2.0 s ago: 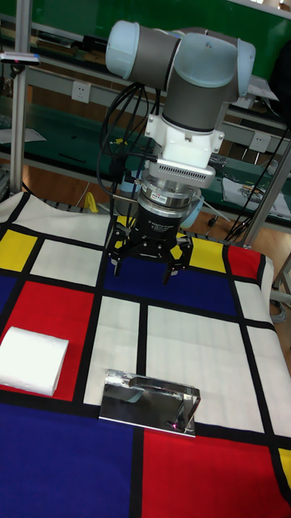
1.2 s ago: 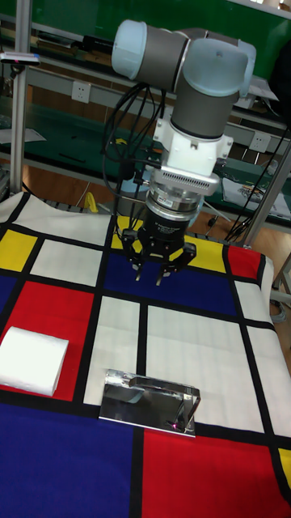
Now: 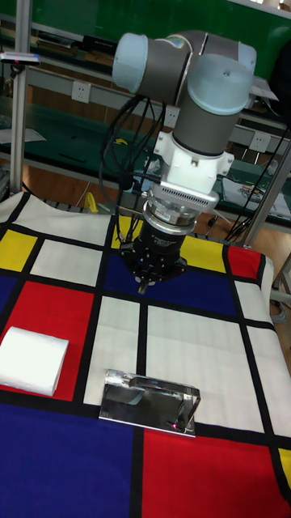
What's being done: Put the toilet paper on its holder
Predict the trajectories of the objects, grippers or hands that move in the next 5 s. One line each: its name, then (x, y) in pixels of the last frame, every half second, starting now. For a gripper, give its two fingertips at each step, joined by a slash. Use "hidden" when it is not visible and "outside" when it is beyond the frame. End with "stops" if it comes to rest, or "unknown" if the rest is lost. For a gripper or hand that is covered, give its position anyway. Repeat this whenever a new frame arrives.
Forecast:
black two-finger gripper: (140, 293)/(143, 294) (133, 302)/(136, 303) (130, 308)/(133, 309) (130, 313)/(134, 314) (130, 314)/(133, 315) (125, 318)/(129, 319) (121, 326)/(125, 327) (119, 330)/(127, 332) (116, 333)/(134, 335) (104, 336)/(121, 337) (91, 338)/(109, 339)

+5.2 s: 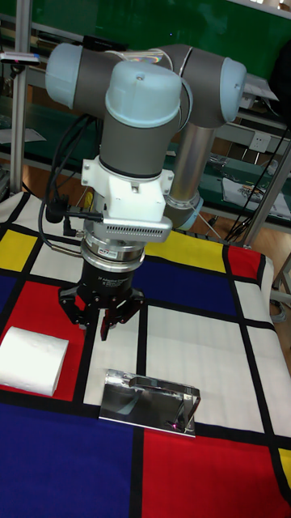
black two-finger gripper: (85, 339)/(104, 340) (80, 338)/(98, 339) (74, 337)/(90, 337) (71, 339)/(89, 337) (58, 348)/(84, 340) (49, 355)/(78, 342) (49, 357)/(77, 343) (48, 357)/(77, 343) (44, 357)/(76, 339) (38, 357)/(71, 335) (30, 357)/(61, 333)

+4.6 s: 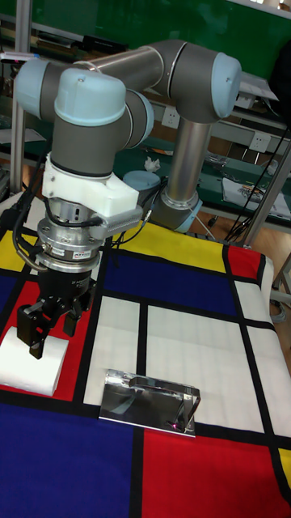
black two-finger gripper: (37, 358)/(69, 335) (29, 357)/(59, 332) (21, 355)/(49, 329) (20, 354)/(46, 327) (23, 353)/(48, 324) (27, 352)/(51, 320) (30, 351)/(54, 315) (28, 346)/(53, 310) (24, 344)/(51, 309) (20, 344)/(50, 310) (21, 347)/(51, 312)

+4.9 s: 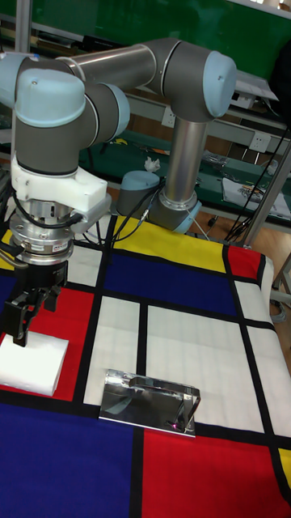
white toilet paper roll: (30, 361) (30, 361) (30, 361) (30, 361) (31, 360) (31, 359) (30, 363) (29, 365) (29, 365) (24, 370) (21, 372)
black two-finger gripper: (20, 346)/(50, 311) (27, 355)/(54, 319) (34, 364)/(58, 326) (33, 372)/(55, 333) (29, 377)/(50, 338) (28, 374)/(49, 340) (27, 377)/(48, 344) (27, 379)/(47, 348) (28, 377)/(44, 352) (21, 380)/(41, 355) (15, 381)/(39, 356)

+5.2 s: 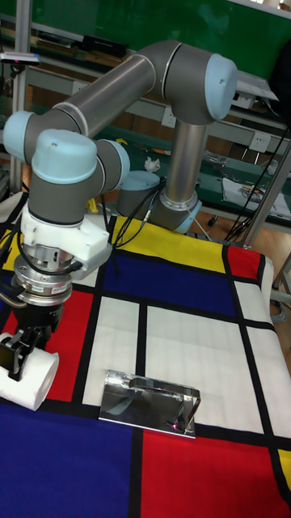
white toilet paper roll: (21, 371) (21, 371) (20, 371) (25, 367) (33, 359) (40, 352) (40, 352) (39, 351) (45, 352) (63, 357) (75, 362)
black two-finger gripper: (15, 380)/(38, 356) (14, 380)/(38, 356) (14, 381)/(38, 356) (19, 377)/(42, 351) (28, 368)/(51, 343) (35, 361)/(58, 336) (36, 361)/(59, 336) (35, 359)/(57, 334) (41, 361)/(63, 336) (61, 366)/(82, 341) (73, 371)/(93, 346)

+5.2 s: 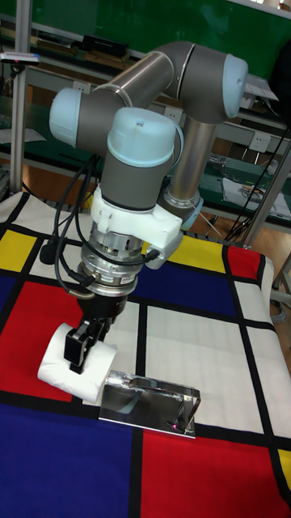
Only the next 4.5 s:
white toilet paper roll: (77, 363) (86, 366) (93, 369) (92, 372) (92, 375) (96, 373) (101, 372) (104, 374) (108, 378) (117, 378)
black two-finger gripper: (76, 373)/(95, 347) (85, 375)/(103, 349) (91, 378)/(109, 352) (91, 381)/(108, 356) (91, 384)/(109, 359) (96, 382)/(112, 357) (101, 381)/(116, 355) (105, 383)/(120, 358) (109, 387)/(123, 362) (118, 387)/(132, 362)

